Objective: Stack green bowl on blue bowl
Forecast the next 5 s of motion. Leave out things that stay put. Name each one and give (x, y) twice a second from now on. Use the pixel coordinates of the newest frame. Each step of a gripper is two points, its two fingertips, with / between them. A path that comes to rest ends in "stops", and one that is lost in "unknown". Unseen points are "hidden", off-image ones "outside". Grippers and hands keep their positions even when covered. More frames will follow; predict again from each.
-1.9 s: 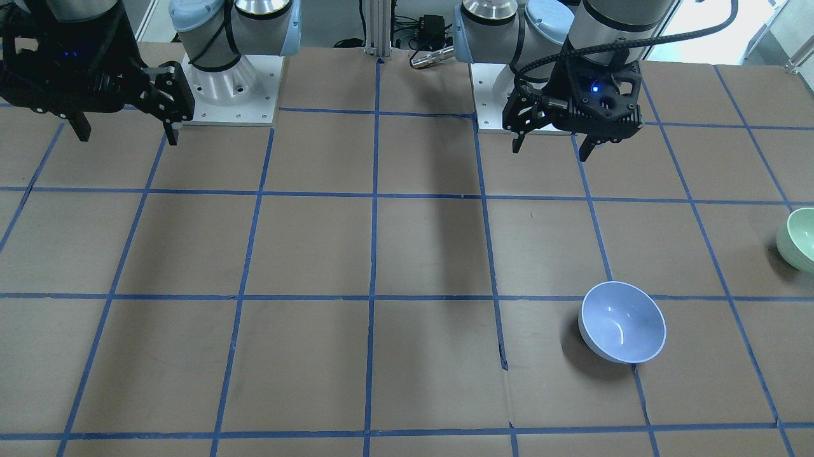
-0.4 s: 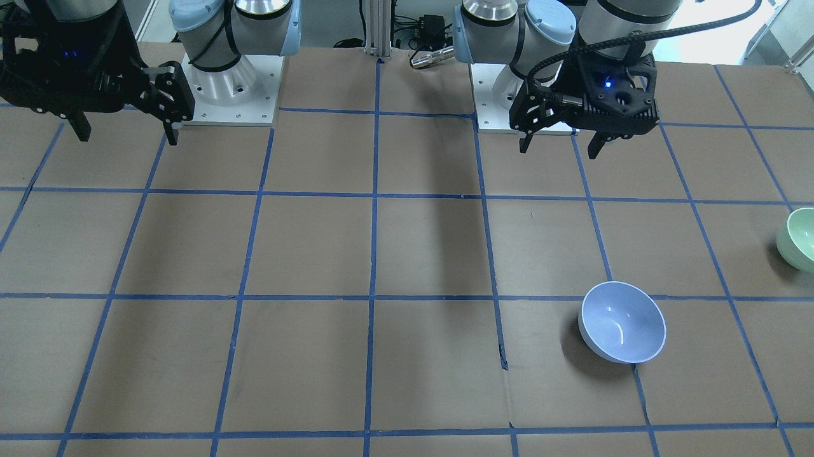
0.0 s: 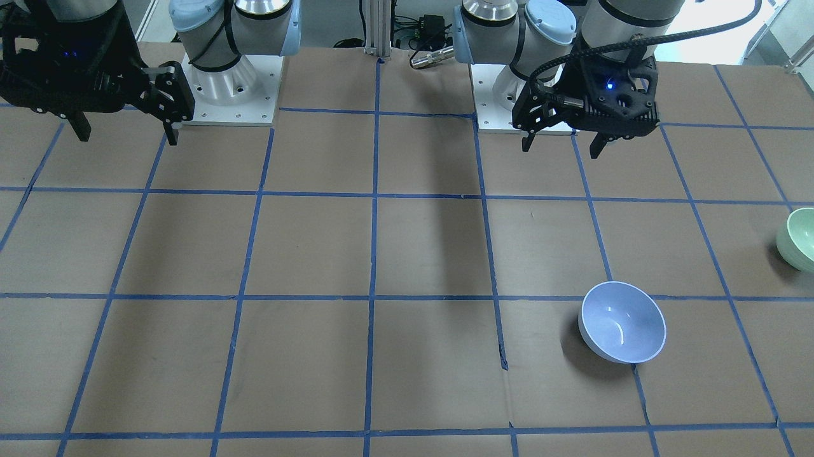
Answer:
robot's left gripper: (589, 155)/(527, 149) (632, 159)/(571, 149) (692, 168)/(636, 150) (746, 174)/(696, 151) (787, 181)/(742, 154) (812, 194)/(770, 167) outside/(784, 178) outside/(795, 191) (809, 229)/(792, 195) (806, 230)/(791, 197) (803, 229)/(791, 205)

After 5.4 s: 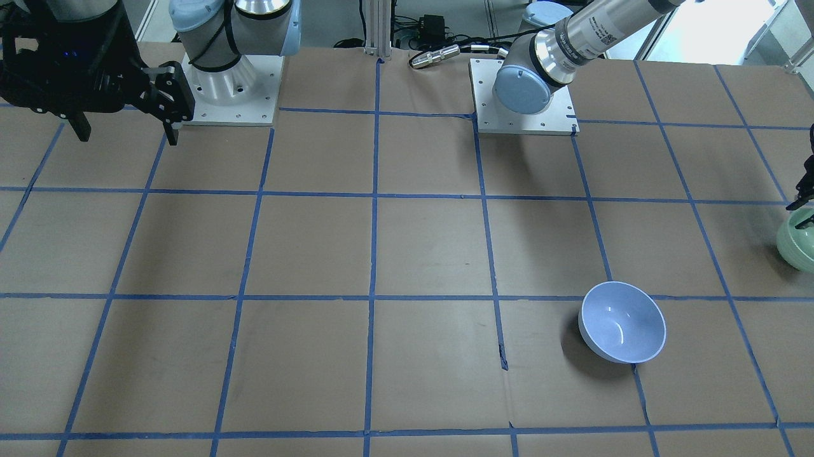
green bowl: (811, 241) (811, 241) (811, 241) (812, 243) (813, 244) (792, 256) (760, 272) (729, 289) (697, 300) (665, 308) (633, 317)
robot's left gripper: (800, 228)/(790, 209) (796, 221)/(794, 218) (797, 220)/(796, 218) (797, 220)/(796, 218) (799, 220)/(798, 218) (805, 223)/(804, 222) (808, 234)/(807, 232) (732, 256)/(731, 253) (650, 268)/(649, 265) (630, 269)/(630, 267) (626, 273)/(622, 262)

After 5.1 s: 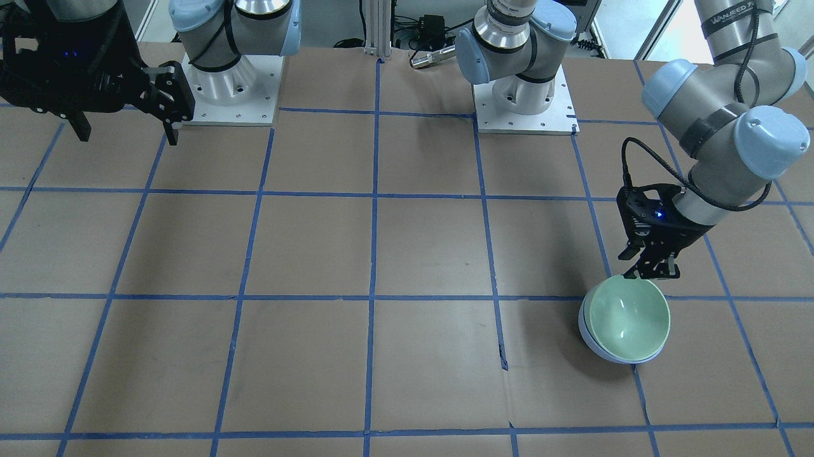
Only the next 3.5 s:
robot's left gripper: (626, 275)/(622, 262) (644, 285)/(626, 243) (627, 264)/(599, 218) (606, 244)/(570, 199) (592, 223)/(545, 187) (579, 202)/(522, 180) (561, 168)/(501, 159) (567, 161)/(507, 155)

